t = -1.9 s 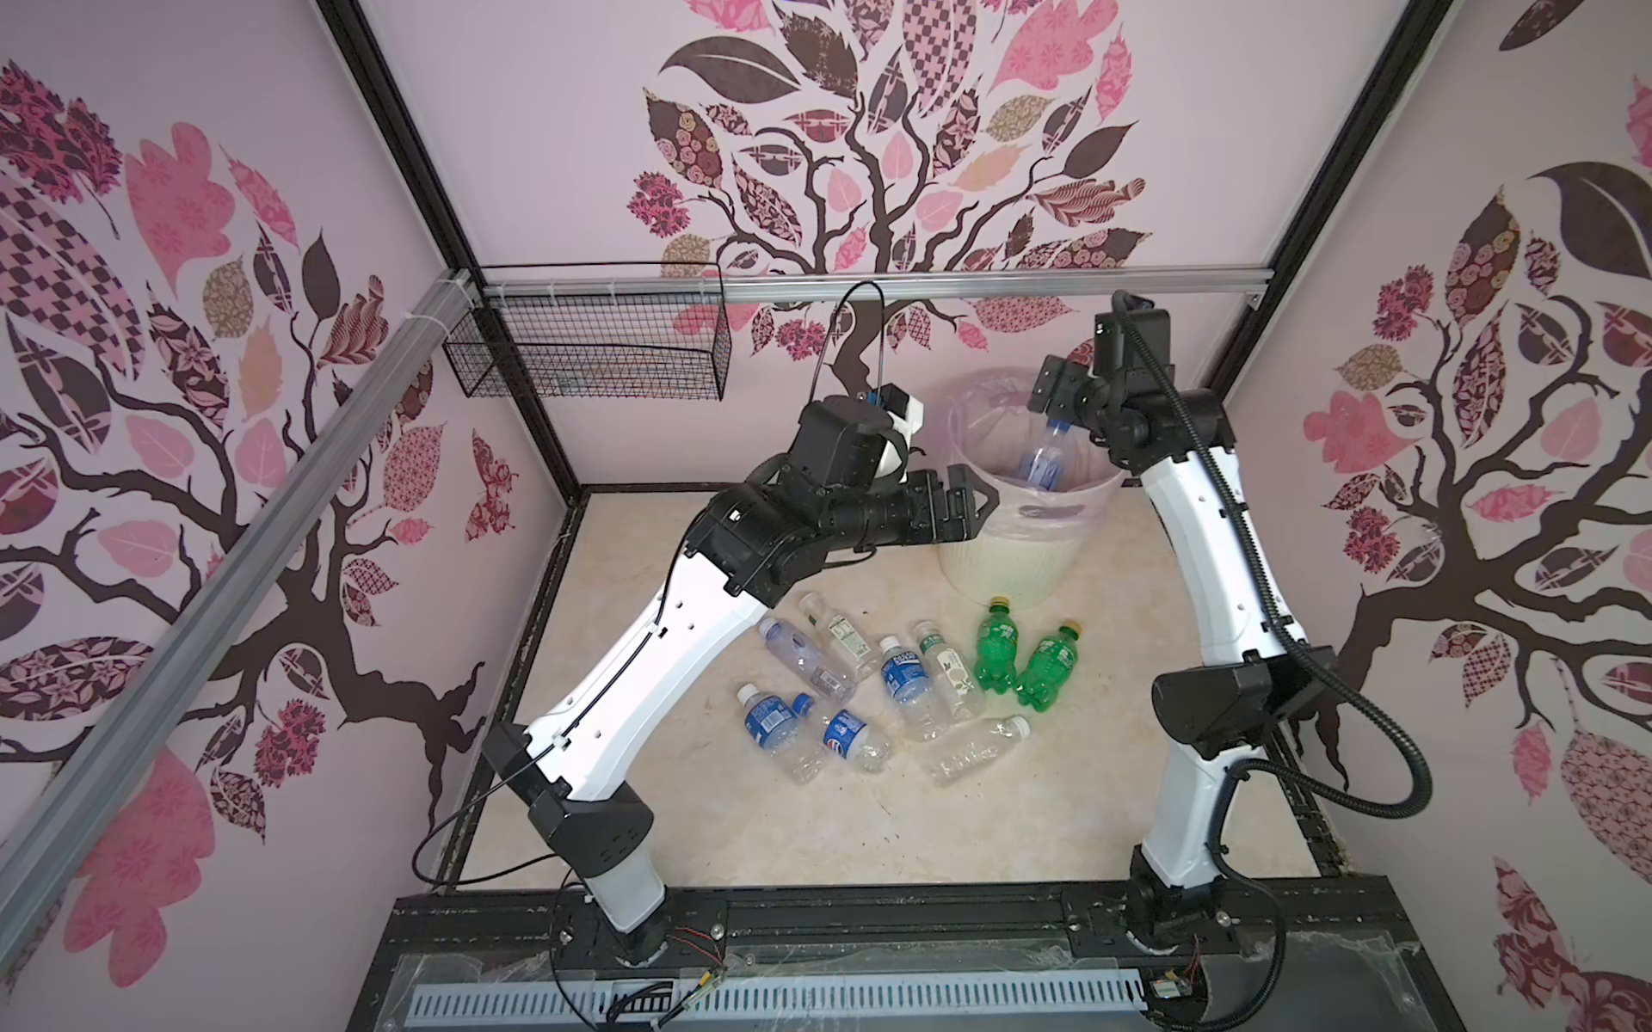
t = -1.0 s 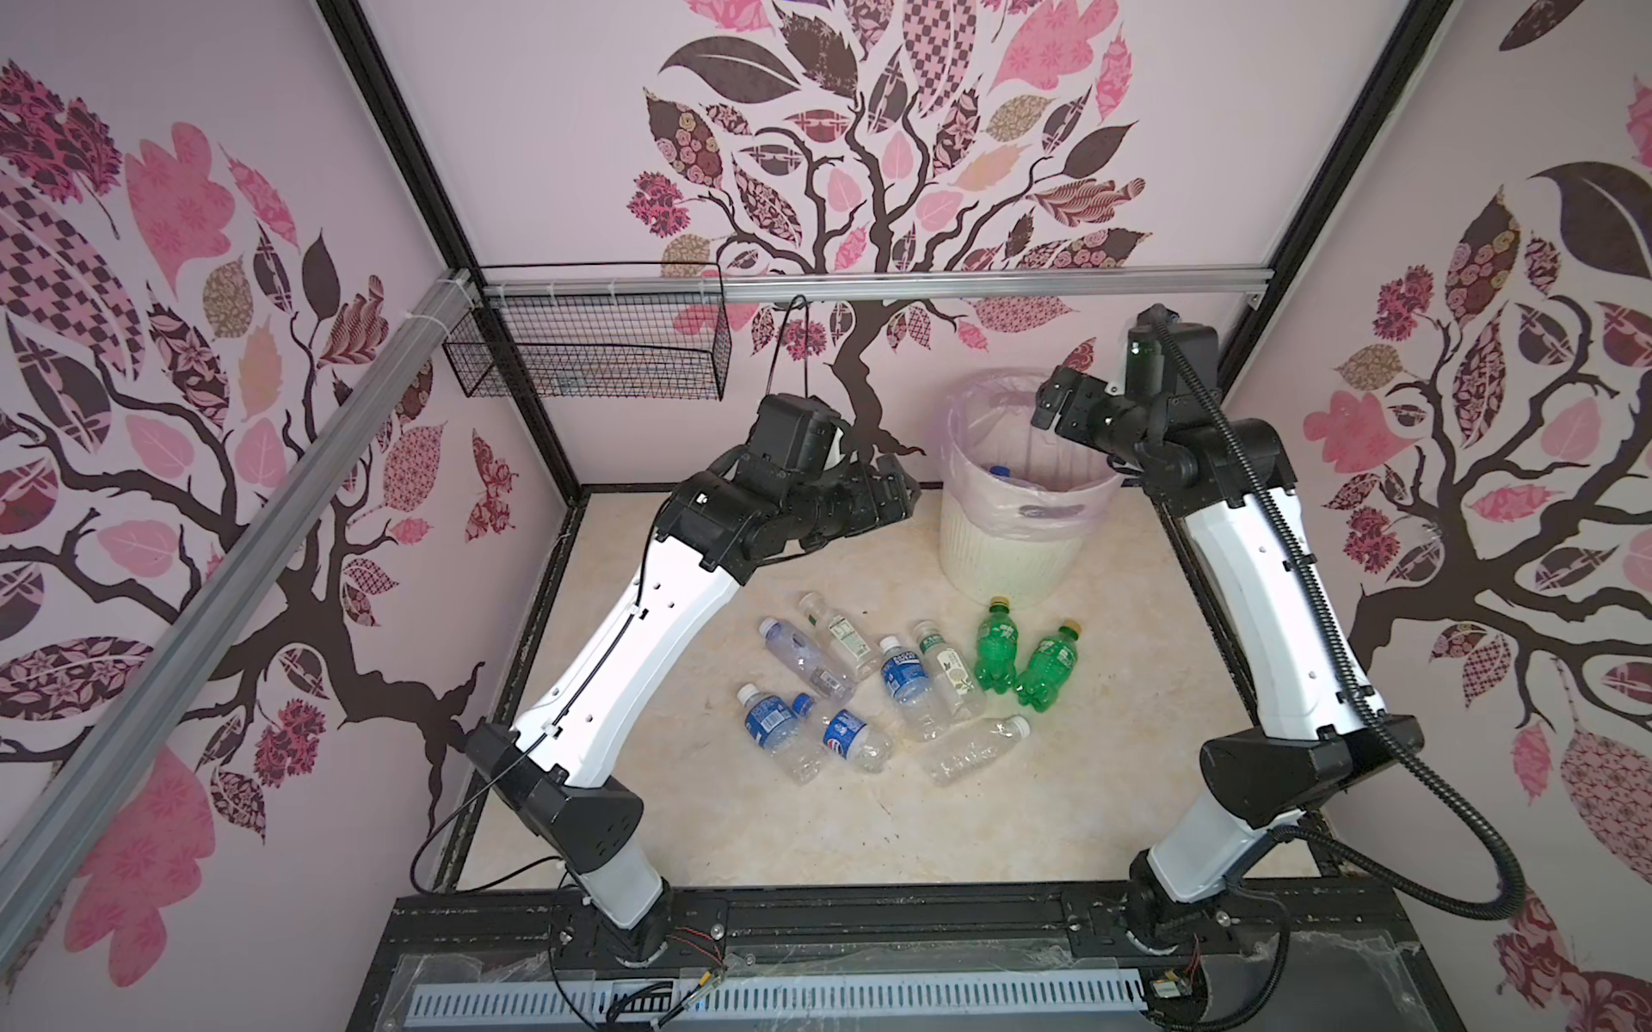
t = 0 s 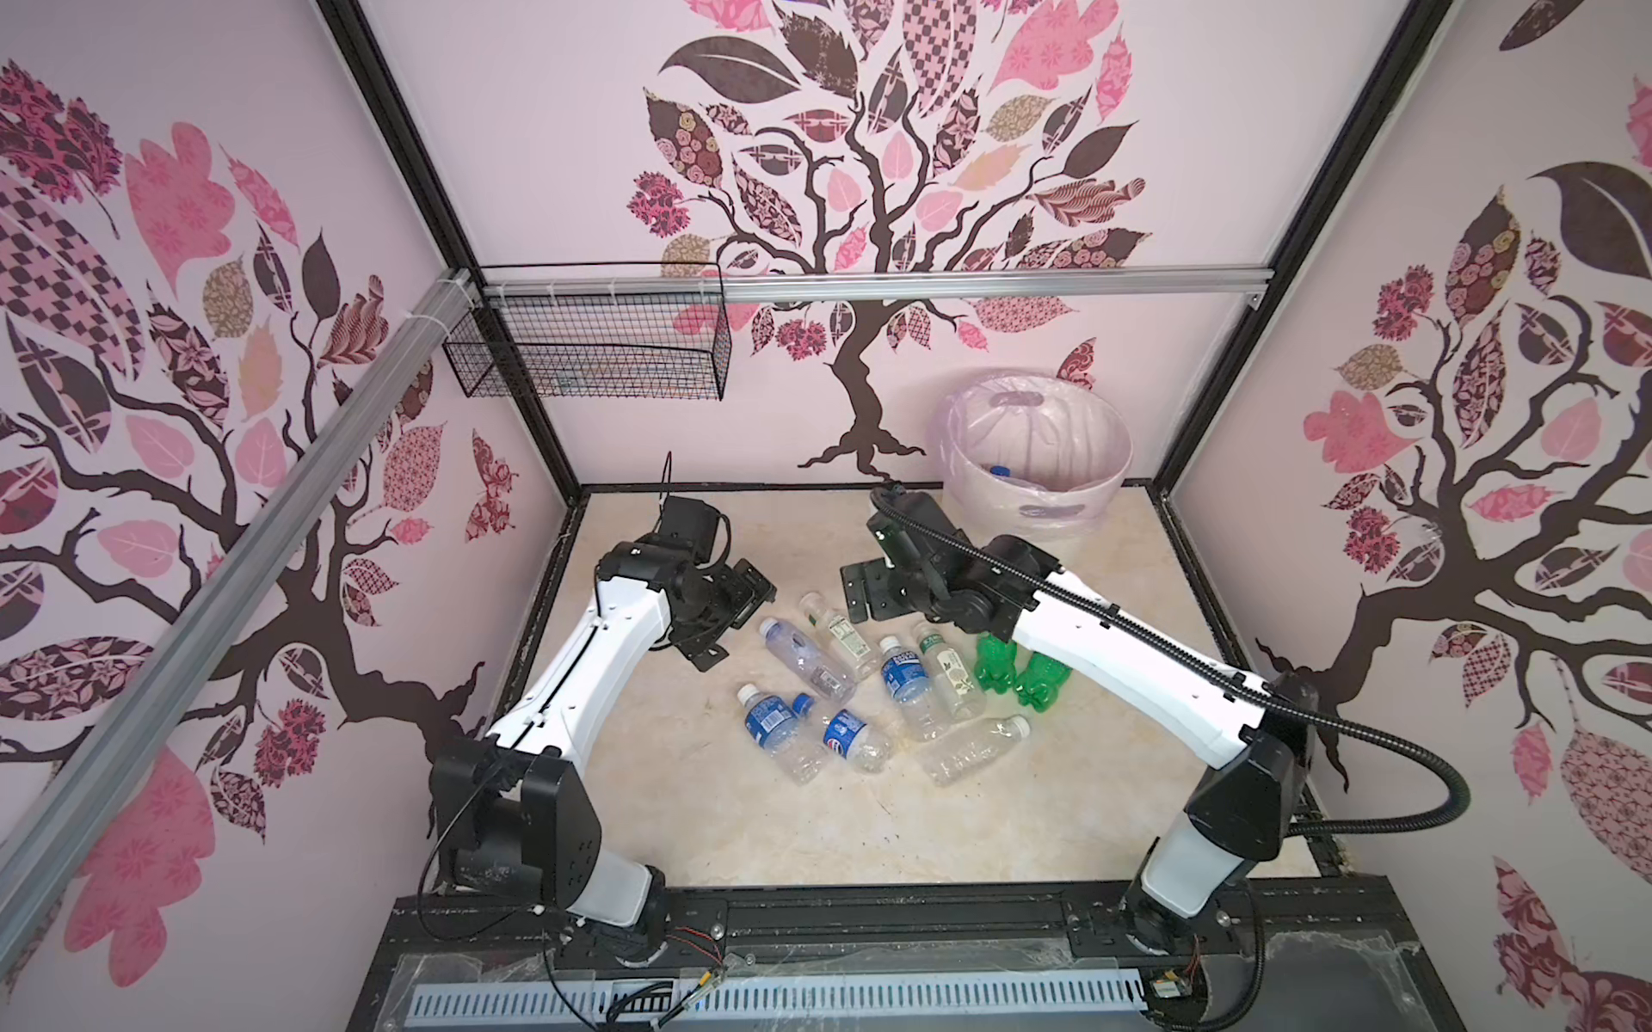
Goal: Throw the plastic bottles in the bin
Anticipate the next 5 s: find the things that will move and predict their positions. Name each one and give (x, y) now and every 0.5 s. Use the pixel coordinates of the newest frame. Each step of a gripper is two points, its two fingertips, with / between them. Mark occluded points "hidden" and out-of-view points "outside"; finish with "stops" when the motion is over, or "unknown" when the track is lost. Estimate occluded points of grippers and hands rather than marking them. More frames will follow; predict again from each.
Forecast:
blue-label bottle with white cap: (780, 733) (780, 733) (780, 733) (780, 734) (782, 735) (769, 733) (784, 688) (802, 662) (823, 642) (834, 631) (839, 624)
robot's left gripper: (728, 651)/(773, 600) (727, 724)/(770, 673) (742, 731)/(780, 687) (748, 739)/(784, 700) (755, 739)/(786, 708) (742, 731)/(774, 704) (749, 679)/(780, 652) (786, 642)/(812, 612) (805, 634)/(830, 603) stops
robot's right gripper: (846, 585)/(913, 568) (862, 631)/(926, 608) (855, 627)/(918, 603) (854, 630)/(916, 603) (858, 645)/(919, 618) (856, 647)/(917, 619) (839, 656)/(896, 628) (825, 672)/(877, 645) (827, 674)/(872, 653) stops

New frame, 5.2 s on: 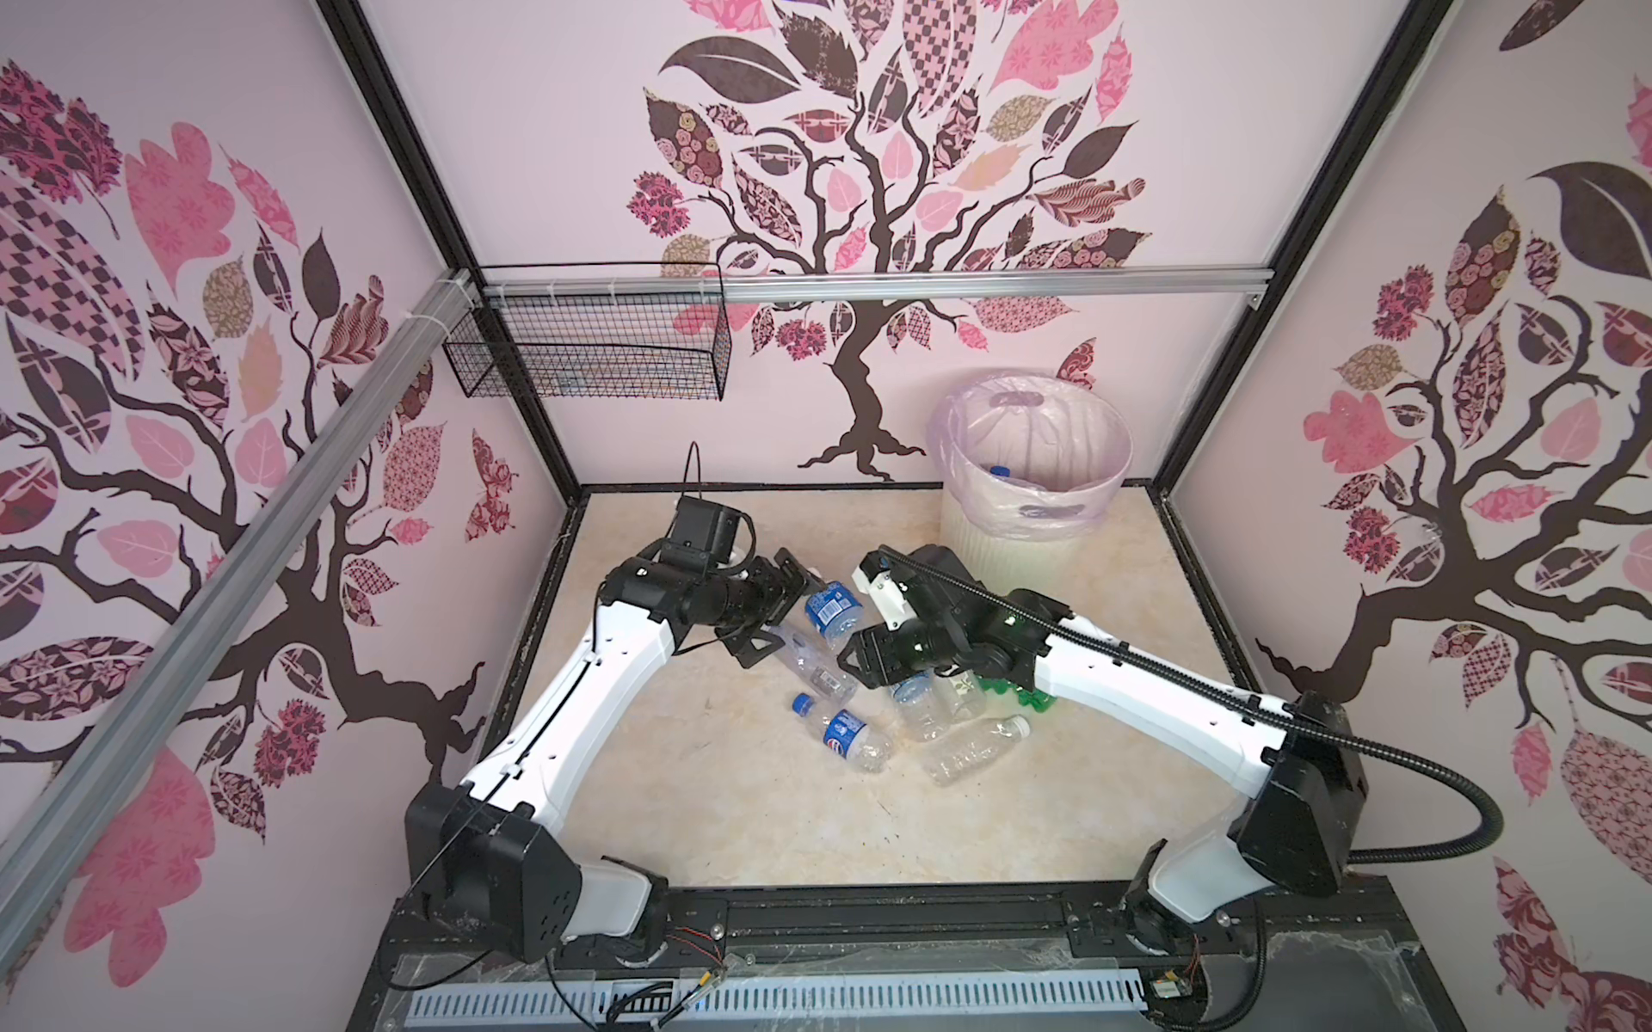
blue-label bottle with white cap: (842, 622) (874, 567) (911, 493) (984, 383) (1072, 257) (1065, 409) hidden hidden hidden hidden hidden
robot's left gripper: (785, 641)/(826, 588) (769, 621)/(809, 567) (815, 587)/(859, 540) (868, 538)/(917, 496) (895, 467)/(946, 424) (895, 472)/(949, 434) (879, 491)/(933, 452) (836, 503)/(891, 459) (771, 581)/(824, 535) (750, 640)/(805, 598) (746, 662)/(796, 621)
robot's right gripper: (840, 662)/(873, 649) (866, 612)/(900, 603) (898, 534)/(935, 530) (958, 429)/(1001, 430) (1032, 299)/(1085, 307) (1002, 378)/(1071, 393) (1002, 390)/(1072, 406) (962, 433)/(1032, 443) (909, 500)/(980, 497) (879, 590)/(947, 573) (877, 615)/(943, 598)

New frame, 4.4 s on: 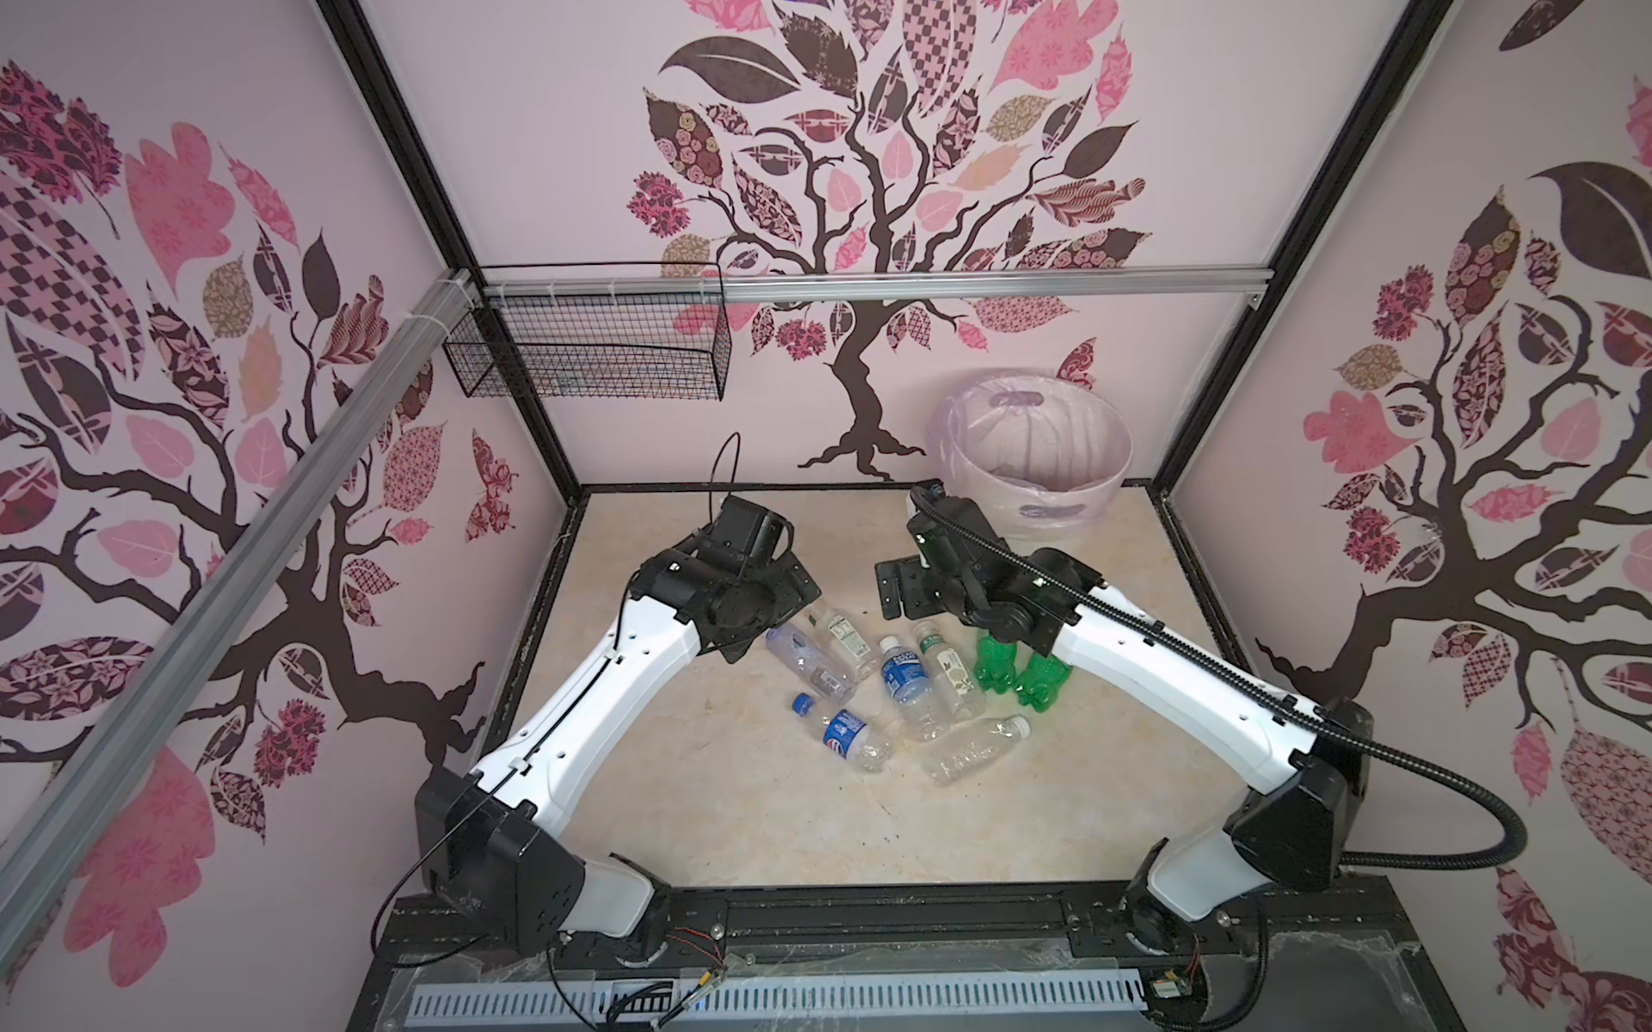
lavender-tinted clear bottle: (805, 658) (806, 659) (807, 660) (808, 660) (806, 665) (799, 664) (794, 651) (820, 643) (831, 632) stops
robot's left gripper: (753, 633)/(808, 589) (746, 660)/(799, 619) (753, 665)/(791, 621) (769, 670)/(799, 632) (766, 666)/(794, 632) (768, 663)/(789, 637) (753, 643)/(774, 616) (783, 629)/(805, 603) (801, 622)/(823, 594) stops
robot's right gripper: (881, 577)/(949, 561) (876, 612)/(942, 594) (880, 629)/(945, 611) (858, 632)/(920, 611) (855, 629)/(916, 606) (855, 630)/(916, 605) (856, 636)/(916, 611) (850, 646)/(907, 622) (841, 660)/(892, 641) (837, 660)/(873, 648) (838, 659)/(864, 651)

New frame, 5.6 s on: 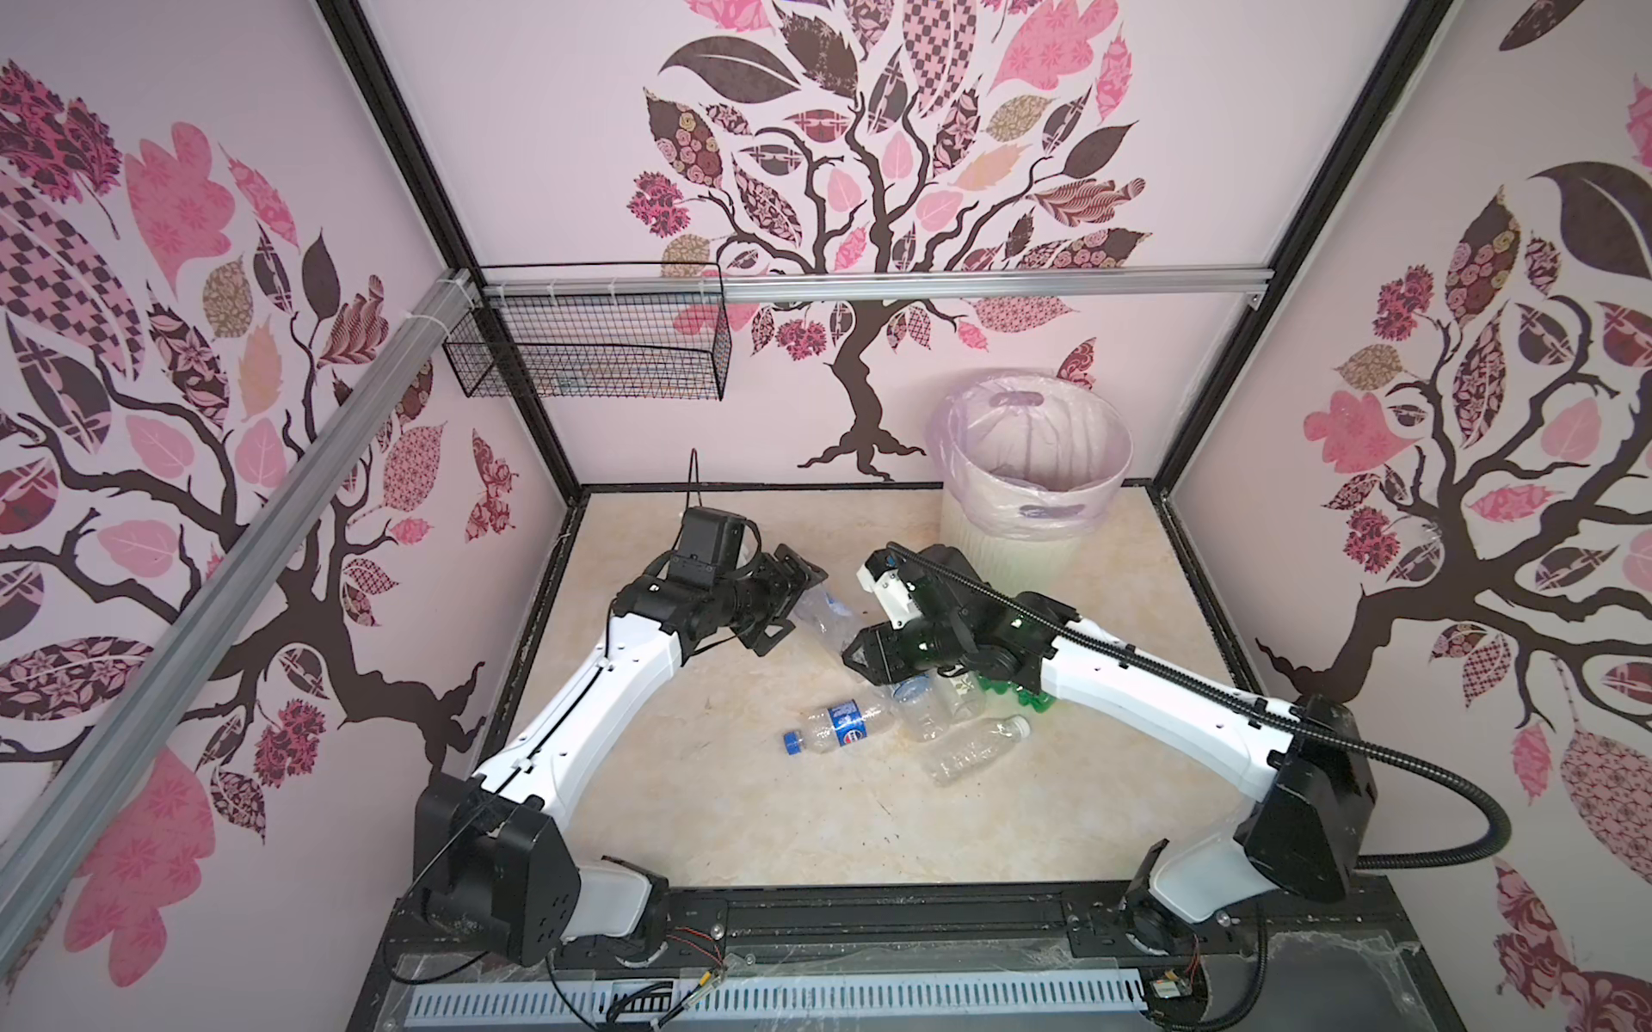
lavender-tinted clear bottle: (836, 622) (857, 562) (924, 466) (997, 386) (1076, 316) (1104, 340) (1067, 425) (1028, 459) stops
robot's left gripper: (794, 624)/(826, 576) (791, 580)/(826, 527) (828, 535)/(868, 489) (888, 497)/(934, 459) (929, 479)/(979, 445) (934, 475)/(984, 440) (926, 478)/(975, 440) (925, 485)/(974, 445) (869, 508)/(915, 462) (794, 597)/(837, 544) (763, 647)/(809, 599)
robot's right gripper: (845, 659)/(870, 650) (865, 602)/(891, 595) (926, 508)/(955, 503) (984, 439)/(1016, 439) (1048, 372)/(1083, 377) (1049, 357)/(1100, 373) (1019, 378)/(1085, 400) (1016, 380)/(1081, 403) (1000, 402)/(1067, 422) (924, 511)/(996, 508) (895, 598)/(964, 579)

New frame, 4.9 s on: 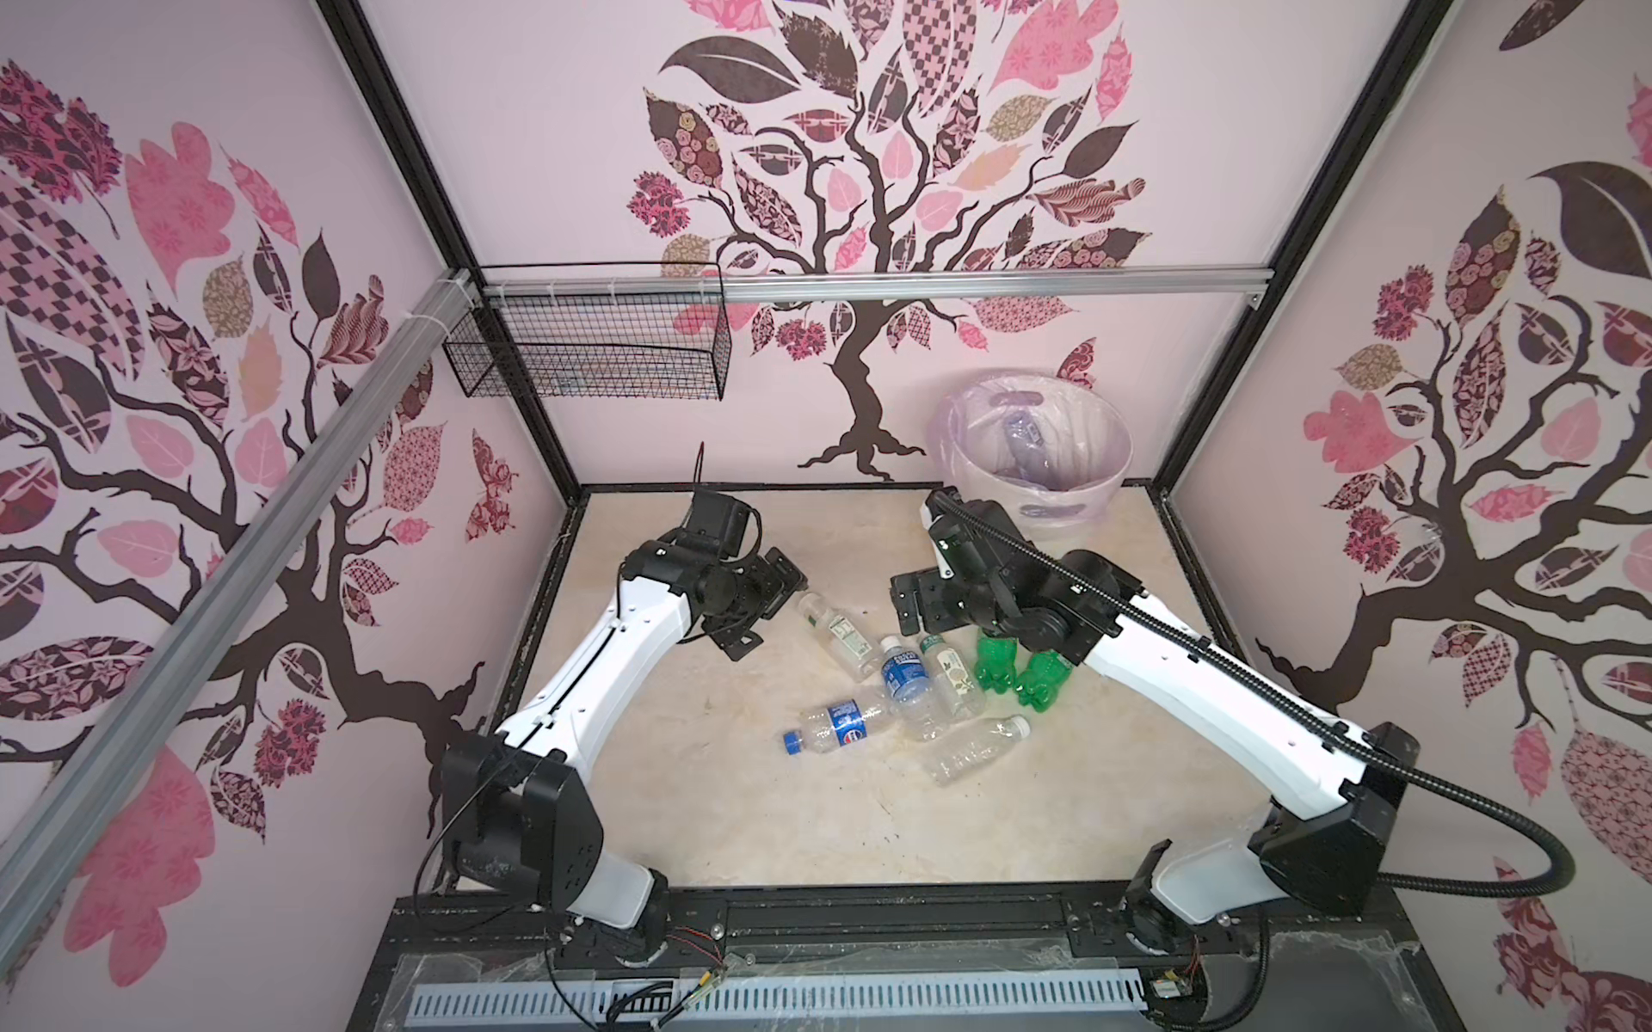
robot's left gripper: (762, 639)/(806, 588) (775, 647)/(817, 605) (790, 640)/(827, 606) (805, 631)/(833, 603) (815, 622)/(832, 607) (814, 594)/(830, 578) (809, 601)/(825, 583) (811, 611)/(828, 592) (824, 615)/(841, 596) (826, 608)/(843, 589) (806, 603)/(833, 566)
robot's right gripper: (894, 595)/(963, 577) (898, 620)/(966, 598) (894, 637)/(960, 617) (884, 628)/(951, 608) (888, 634)/(954, 614) (868, 632)/(929, 603) (838, 638)/(897, 617) (827, 647)/(880, 627) (828, 651)/(875, 634) (836, 651)/(874, 638) (843, 653)/(878, 640)

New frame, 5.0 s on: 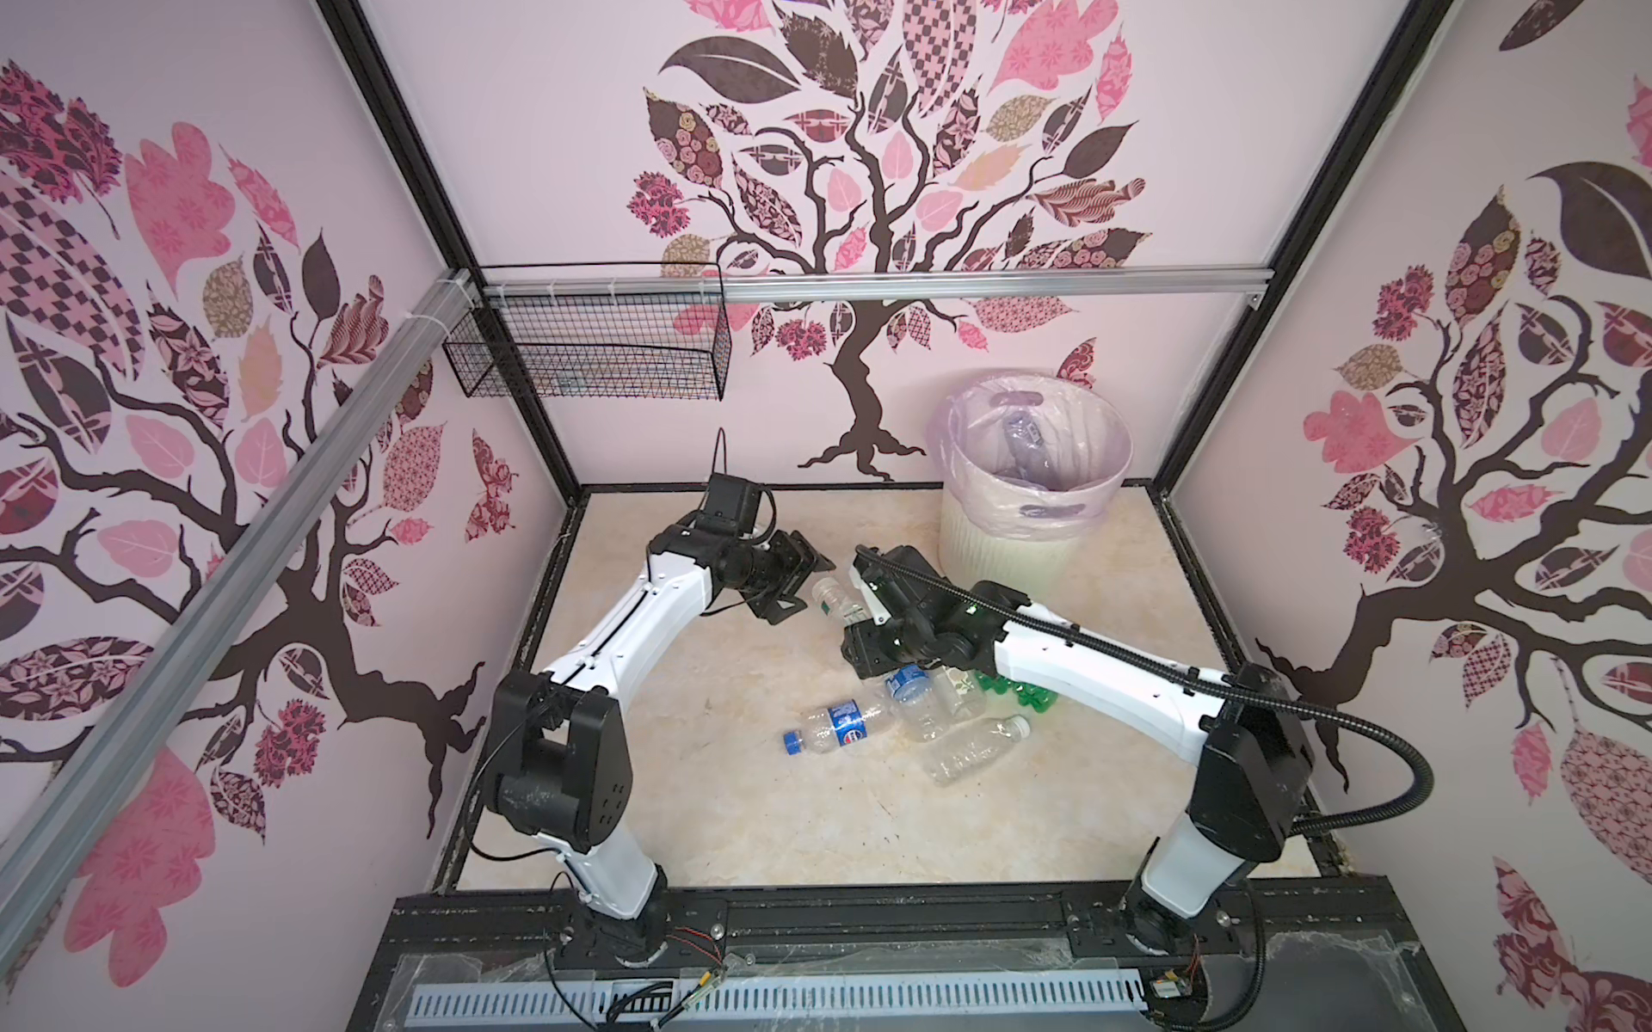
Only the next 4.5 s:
white-label clear bottle: (847, 611) (893, 574) (936, 482) (1052, 387) (1110, 340) (1054, 407) (1010, 463) stops
robot's left gripper: (806, 603)/(833, 566) (792, 583)/(826, 528) (841, 541)/(880, 487) (892, 497)/(931, 443) (933, 484)/(976, 432) (928, 490)/(972, 439) (921, 502)/(966, 452) (868, 543)/(911, 494) (827, 595)/(871, 548) (781, 673)/(841, 648)
robot's right gripper: (843, 653)/(878, 640) (878, 614)/(913, 605) (914, 524)/(950, 519) (1028, 411)/(1068, 419) (1097, 355)/(1139, 370) (1024, 409)/(1088, 431) (1040, 402)/(1106, 427) (997, 432)/(1066, 449) (946, 512)/(1018, 514) (961, 597)/(1032, 592)

